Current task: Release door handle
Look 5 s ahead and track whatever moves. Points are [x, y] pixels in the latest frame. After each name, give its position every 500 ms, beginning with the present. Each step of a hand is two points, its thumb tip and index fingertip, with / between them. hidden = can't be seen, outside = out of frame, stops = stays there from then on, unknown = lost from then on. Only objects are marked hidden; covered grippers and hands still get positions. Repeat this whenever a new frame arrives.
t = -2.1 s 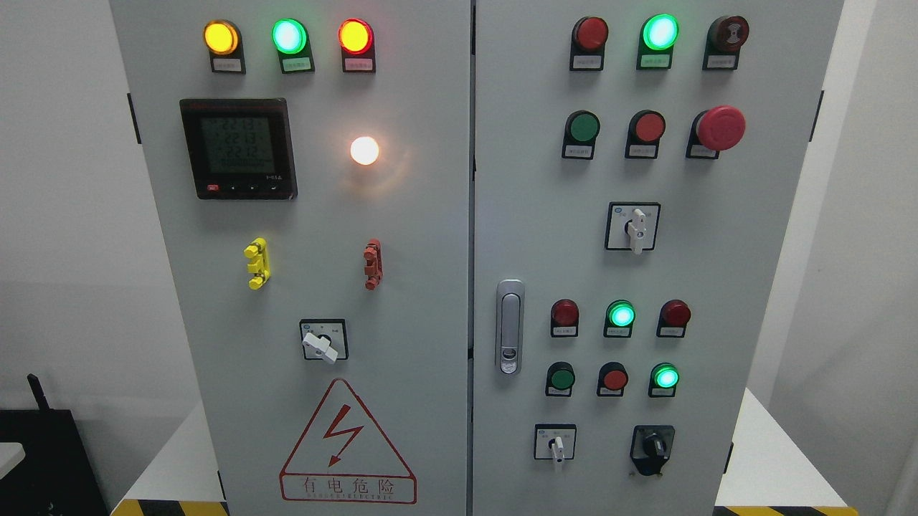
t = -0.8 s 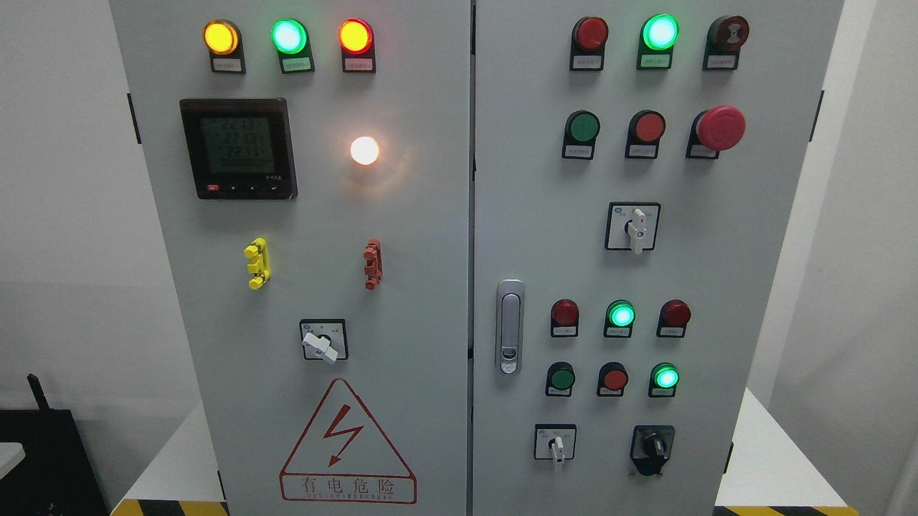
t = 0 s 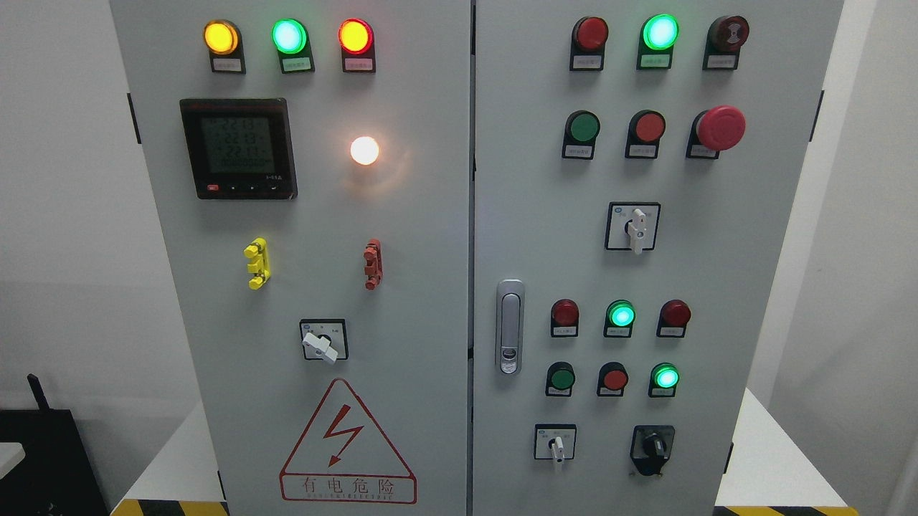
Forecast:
robot hand: outside outside outside outside outside outside [538, 515]/[571, 511] [531, 515]/[566, 500] [523, 515]/[561, 481] [515, 515]/[553, 457] [502, 511]/[541, 427]

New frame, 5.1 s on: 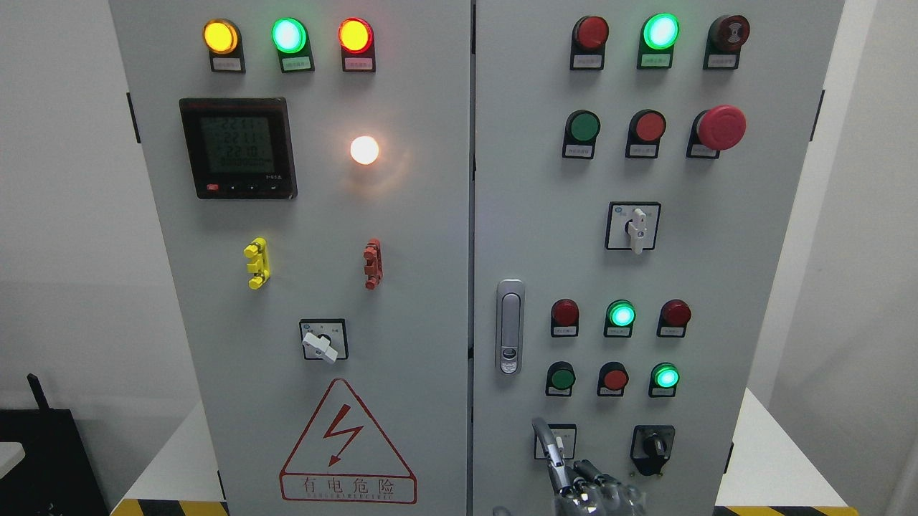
robot hand: [499, 510]/[538, 420] [493, 487]/[528, 402] [489, 469]/[522, 386] [488, 458]/[521, 376] [486, 453]/[519, 372] [483, 450]/[515, 370] [479, 447]/[511, 368] stops

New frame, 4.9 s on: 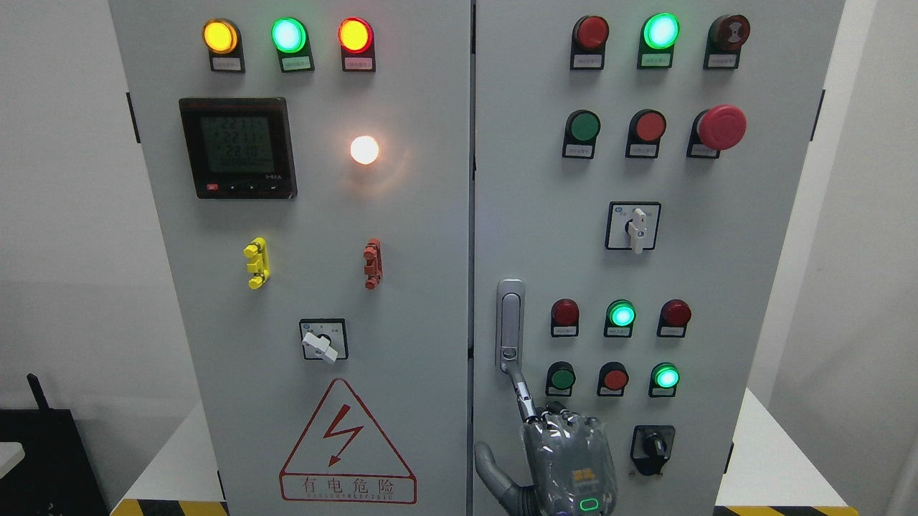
robot hand: [480, 446]/[506, 367] [480, 448]/[508, 366] [479, 450]/[508, 367] [479, 450]/[507, 366] [479, 449]/[507, 365] [479, 449]/[506, 364] [479, 449]/[506, 366] [478, 450]/[506, 369] [475, 464]/[504, 390] [477, 482]/[498, 435] [488, 482]/[510, 465]

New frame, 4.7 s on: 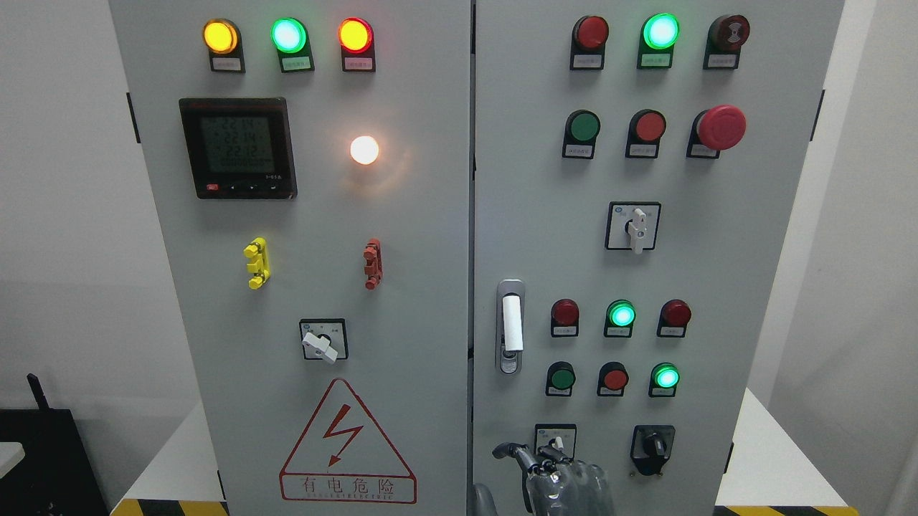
robot hand: [479, 487]/[496, 453] [493, 479]/[519, 473] [508, 470]/[542, 493] [499, 465]/[546, 489] [500, 468]/[549, 491] [505, 464]/[552, 478] [510, 455]/[556, 453] [509, 429]/[555, 416] [504, 409]/[550, 391] [496, 405]/[541, 387] [494, 397]/[538, 378]

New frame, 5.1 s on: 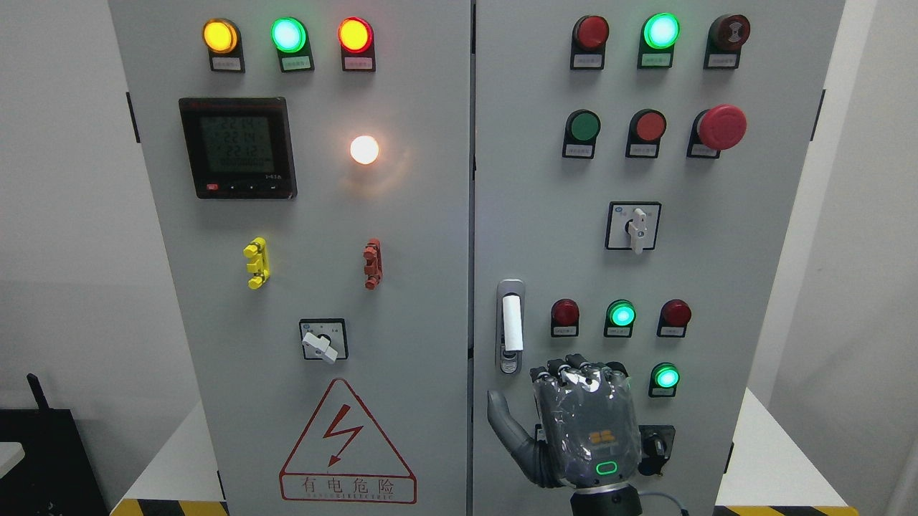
robot hand: [495, 394]/[538, 374] [496, 382]/[538, 365] [499, 370]/[541, 355] [499, 361]/[541, 348] [498, 358]/[540, 345] [498, 354]/[538, 341] [498, 350]/[539, 340] stops

